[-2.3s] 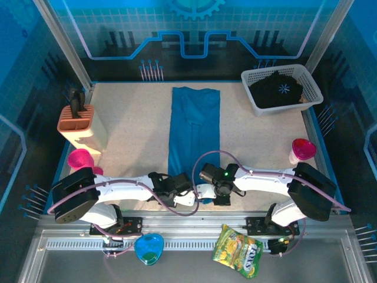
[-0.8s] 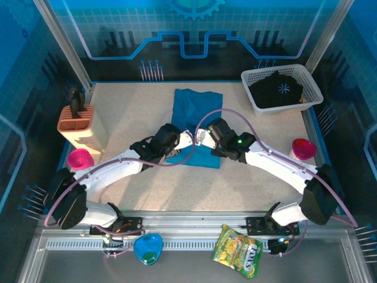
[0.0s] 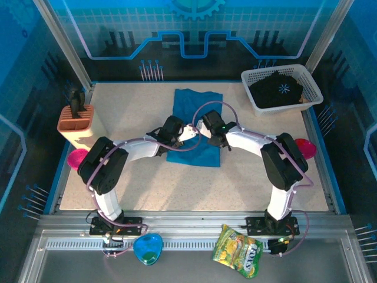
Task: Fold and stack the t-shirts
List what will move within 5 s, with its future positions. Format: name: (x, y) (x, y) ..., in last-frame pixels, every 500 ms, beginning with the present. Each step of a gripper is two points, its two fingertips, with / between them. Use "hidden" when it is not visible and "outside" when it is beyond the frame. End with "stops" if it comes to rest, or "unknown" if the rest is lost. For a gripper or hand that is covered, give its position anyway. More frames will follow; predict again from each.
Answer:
robot's left gripper: (178, 134)/(178, 134) (178, 130)/(178, 130) (171, 115)/(176, 122) (169, 121)/(175, 134) (172, 150)/(171, 163) (171, 154)/(170, 167) (172, 151)/(170, 164) (173, 152)/(170, 164) (174, 152)/(171, 161) (174, 150)/(174, 151) (172, 151)/(172, 151)
robot's right gripper: (217, 134)/(217, 134) (216, 133)/(216, 132) (212, 128)/(220, 119) (214, 143)/(219, 131) (212, 168)/(212, 158) (212, 168)/(212, 158) (212, 167)/(212, 157) (211, 164)/(211, 157) (211, 162)/(211, 156) (211, 158)/(211, 158) (214, 162)/(214, 161)

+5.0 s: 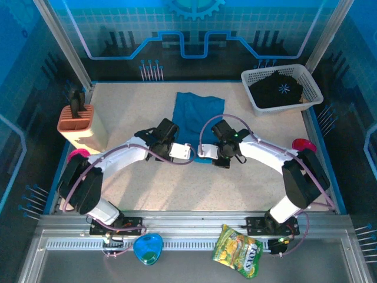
blue t-shirt: (196, 129) (196, 144) (196, 147) (196, 142) (196, 141) (196, 139) stops
robot's left gripper: (172, 151)/(172, 152) (172, 169)/(172, 169) (172, 161)/(172, 161) (173, 137)/(173, 138) (177, 128)/(177, 128) (179, 125)/(179, 126) (173, 119)/(174, 126) (147, 88)/(156, 94) (110, 102)/(130, 102) (136, 147)/(150, 145) (151, 153)/(167, 150)
robot's right gripper: (214, 162)/(214, 161) (218, 174)/(218, 174) (221, 167)/(221, 166) (219, 141)/(219, 140) (220, 130)/(220, 129) (218, 129)/(218, 129) (214, 123)/(220, 117) (221, 103)/(235, 96) (236, 121)/(254, 117) (222, 141)/(236, 141) (216, 147)/(228, 148)

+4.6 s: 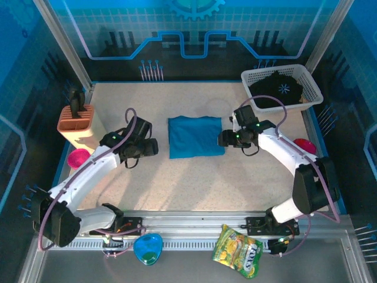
blue t-shirt: (196, 137) (196, 137) (197, 137) (198, 135) (197, 121) (196, 104) (195, 98) stops
robot's left gripper: (139, 150)/(153, 148) (155, 152)/(171, 150) (170, 150)/(180, 148) (177, 147)/(180, 146) (177, 131)/(179, 131) (178, 111)/(179, 111) (172, 108)/(178, 108) (166, 107)/(179, 107) (148, 91)/(169, 92) (125, 129)/(147, 129) (115, 135)/(136, 133)
robot's right gripper: (221, 142)/(234, 143) (216, 147)/(228, 148) (216, 146)/(225, 147) (216, 146)/(218, 146) (214, 131)/(215, 131) (214, 112)/(214, 113) (212, 107)/(214, 107) (211, 109)/(222, 110) (220, 106)/(237, 107) (239, 133)/(257, 130) (242, 136)/(260, 133)

